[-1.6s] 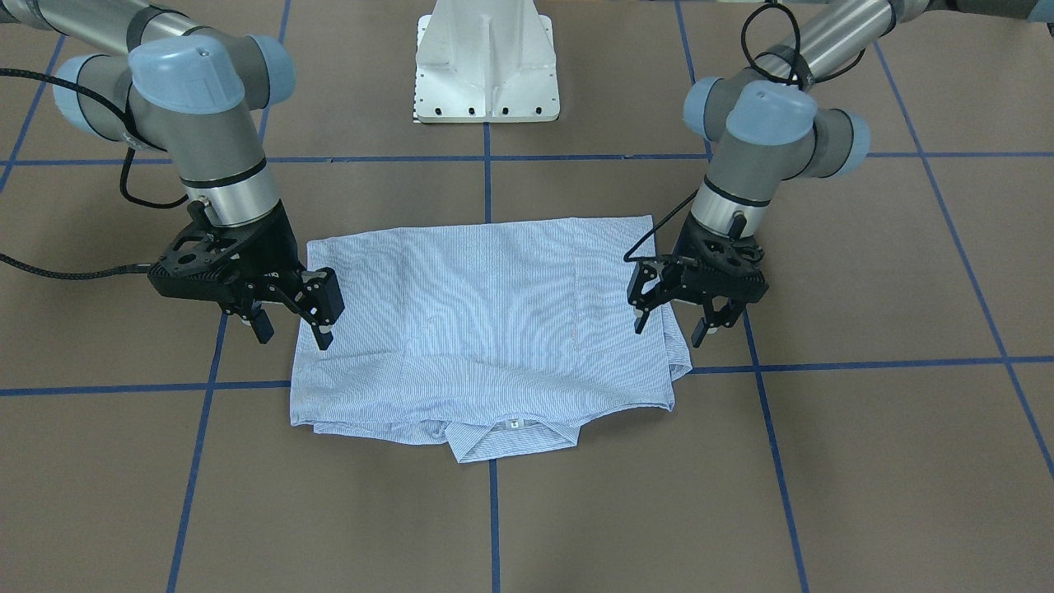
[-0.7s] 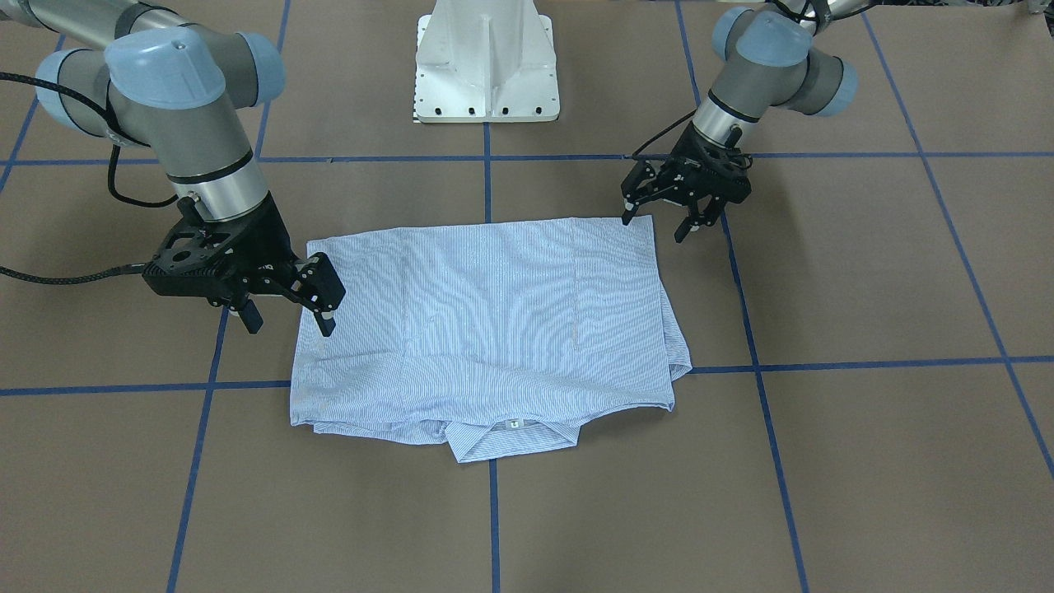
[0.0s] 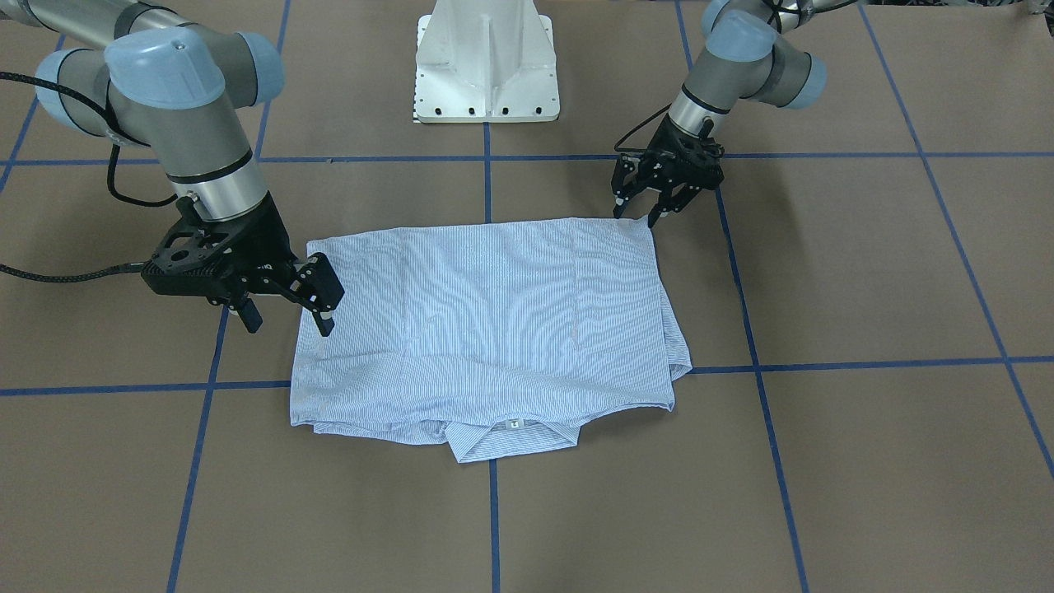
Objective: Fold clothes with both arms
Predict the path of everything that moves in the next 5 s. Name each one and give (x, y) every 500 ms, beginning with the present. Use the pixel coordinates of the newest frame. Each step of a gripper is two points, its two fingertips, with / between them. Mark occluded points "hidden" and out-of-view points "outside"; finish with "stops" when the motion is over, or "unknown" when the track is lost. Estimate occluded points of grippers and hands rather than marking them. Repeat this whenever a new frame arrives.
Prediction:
light blue striped shirt: (491, 334) (493, 335) (495, 337) (497, 338) (550, 375) (583, 401) (583, 409) (583, 417) stops
robot's left gripper: (646, 226)/(616, 217) (653, 226)/(628, 219) (643, 223)/(643, 223) (665, 240)/(665, 240) (747, 362)/(746, 362) (772, 523)/(771, 523) (762, 557)/(749, 555) (793, 508)/(726, 495) (794, 496)/(724, 482) stops
robot's right gripper: (328, 332)/(261, 329) (328, 331)/(262, 328) (330, 330)/(264, 327) (333, 329)/(267, 326) (337, 327)/(271, 325) (341, 324)/(276, 322) (367, 316)/(303, 314) (442, 294)/(386, 287) (473, 289)/(432, 275) (463, 294)/(430, 279) (465, 296)/(435, 282)

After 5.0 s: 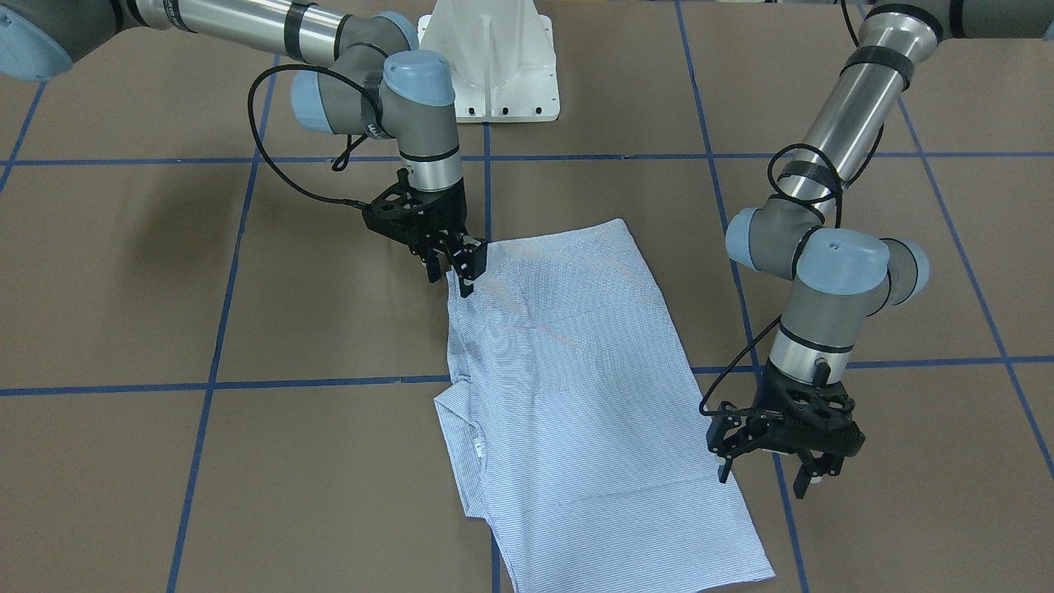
light blue striped shirt: (583, 420) (583, 420) (583, 420) (575, 415) (562, 407) (553, 401) (548, 397) stops
robot's left gripper: (794, 495)/(724, 480) (795, 494)/(725, 479) (795, 493)/(726, 478) (796, 492)/(727, 478) (766, 465)/(699, 447) (655, 307)/(604, 285) (652, 243)/(606, 220) (632, 222)/(590, 206) (609, 205)/(570, 197) (579, 201)/(557, 198) (579, 198)/(555, 195)
robot's right gripper: (466, 295)/(436, 282) (477, 285)/(448, 272) (476, 286)/(453, 276) (466, 285)/(465, 284) (453, 255)/(453, 255) (431, 203)/(431, 203) (425, 219)/(425, 219) (419, 237)/(419, 236) (430, 234)/(429, 234) stops

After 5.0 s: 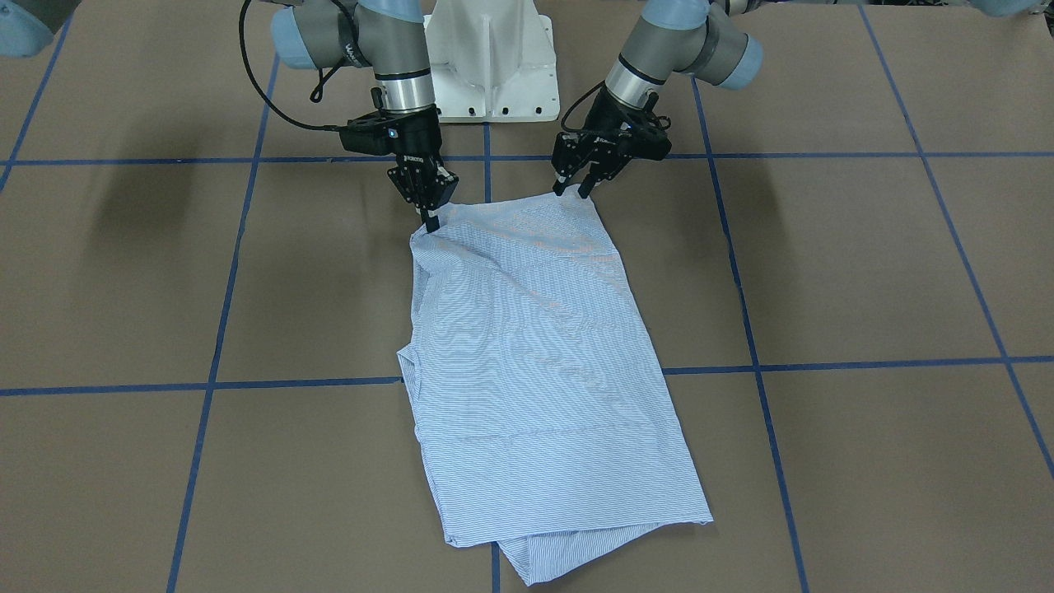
robot's right gripper: (432, 232)/(432, 232) (433, 231)/(433, 230) (433, 230)/(432, 230) (433, 231)/(432, 230) (434, 230)/(433, 229) (434, 229)/(433, 228) (433, 226)/(432, 226) (439, 227)/(411, 220) (441, 229)/(402, 218) (444, 230)/(405, 218) (447, 233)/(414, 224)

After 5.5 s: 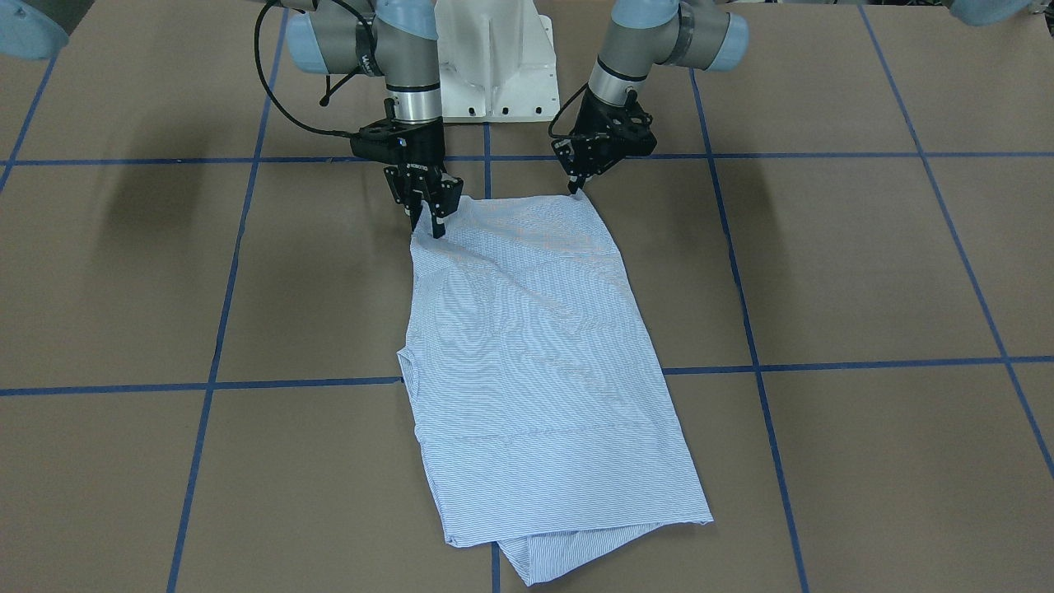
light blue striped shirt: (542, 392) (542, 392) (534, 363) (526, 330) (525, 321) (527, 320) (528, 320) (538, 343) (547, 366) (547, 373) (547, 380)
robot's left gripper: (574, 193)/(573, 193) (573, 193)/(572, 193) (568, 186)/(567, 186) (549, 143)/(548, 143) (554, 62)/(553, 62) (575, 157)/(574, 157) (638, 275)/(637, 275) (652, 392)/(652, 392) (669, 448)/(662, 448) (697, 447)/(644, 442) (800, 379)/(731, 361)
robot's right gripper: (438, 238)/(418, 232) (431, 237)/(426, 236) (433, 232)/(432, 232) (427, 171)/(426, 171) (411, 109)/(411, 109) (426, 163)/(425, 163) (448, 244)/(447, 244) (487, 375)/(486, 374) (496, 438)/(483, 433) (502, 449)/(441, 428) (410, 397)/(342, 383)

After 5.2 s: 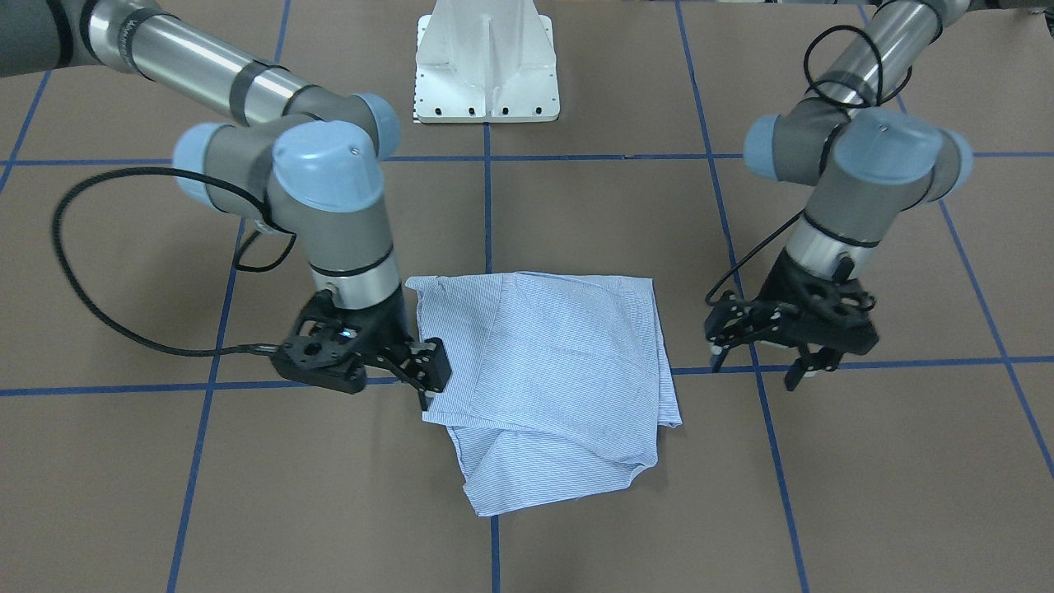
robot's left gripper: (868, 345)/(793, 324) outside/(1035, 240) outside outside outside outside outside outside stops
robot's right gripper: (336, 362)/(263, 353) (41, 286)/outside outside outside outside outside outside outside outside outside outside

